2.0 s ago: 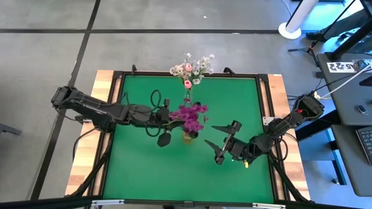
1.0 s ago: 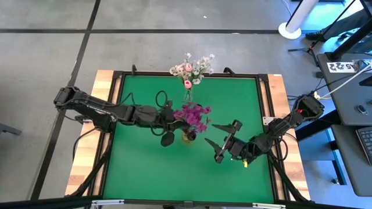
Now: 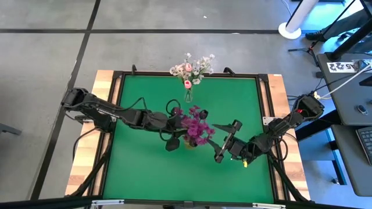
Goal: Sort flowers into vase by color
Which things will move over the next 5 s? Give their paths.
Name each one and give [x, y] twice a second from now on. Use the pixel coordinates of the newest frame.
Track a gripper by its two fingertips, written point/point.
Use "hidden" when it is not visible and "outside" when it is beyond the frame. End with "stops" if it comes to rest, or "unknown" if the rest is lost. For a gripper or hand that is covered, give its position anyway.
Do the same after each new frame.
robot's left gripper: [192, 129]/[192, 132] [186, 128]/[186, 136] [175, 125]/[174, 135] [154, 102]/[156, 112] [142, 96]/[142, 101] [143, 105]/[143, 105] [139, 106]/[139, 106] [137, 105]/[137, 105] [144, 110]/[144, 110] stops
robot's right gripper: [205, 139]/[212, 126] [207, 137]/[215, 124] [216, 133]/[225, 120] [219, 118]/[223, 108] [226, 106]/[227, 103] [229, 112]/[229, 111] [233, 113]/[233, 113] stops

